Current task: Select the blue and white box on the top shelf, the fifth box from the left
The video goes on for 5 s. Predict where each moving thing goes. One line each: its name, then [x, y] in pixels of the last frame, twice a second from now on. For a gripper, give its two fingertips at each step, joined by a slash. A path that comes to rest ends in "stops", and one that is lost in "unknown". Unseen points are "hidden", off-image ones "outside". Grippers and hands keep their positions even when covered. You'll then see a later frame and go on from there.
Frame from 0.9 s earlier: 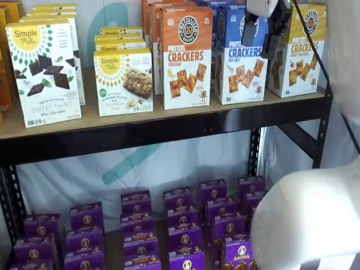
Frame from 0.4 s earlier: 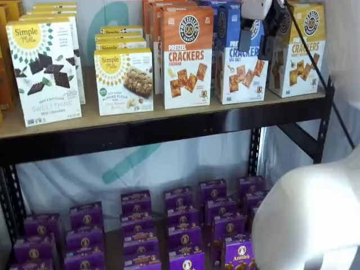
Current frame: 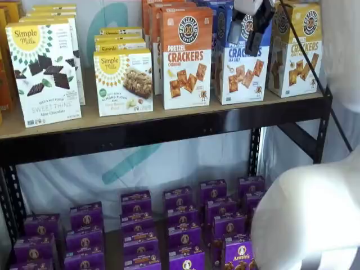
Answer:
robot gripper: [232, 42]/[251, 55] [222, 16]/[232, 37] [221, 1]/[229, 18] [224, 0]/[230, 14] [226, 1]/[232, 16] [227, 3]/[233, 18] [229, 6]/[235, 22] [231, 11]/[238, 26] [233, 15]/[241, 30] [234, 18]/[243, 32] [235, 19]/[243, 33]

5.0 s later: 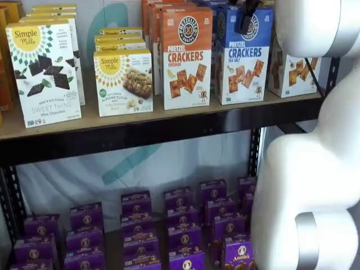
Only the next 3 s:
blue and white pretzel crackers box: [243, 54] [243, 54] [243, 54] [244, 54] [245, 54] [250, 56] [259, 64]
robot gripper: [235, 19]/[243, 33] [238, 24]/[244, 33] [240, 27]/[243, 32] [240, 27]/[244, 32] [242, 26]/[245, 31] [246, 27]/[250, 32] [255, 31]/[259, 36]

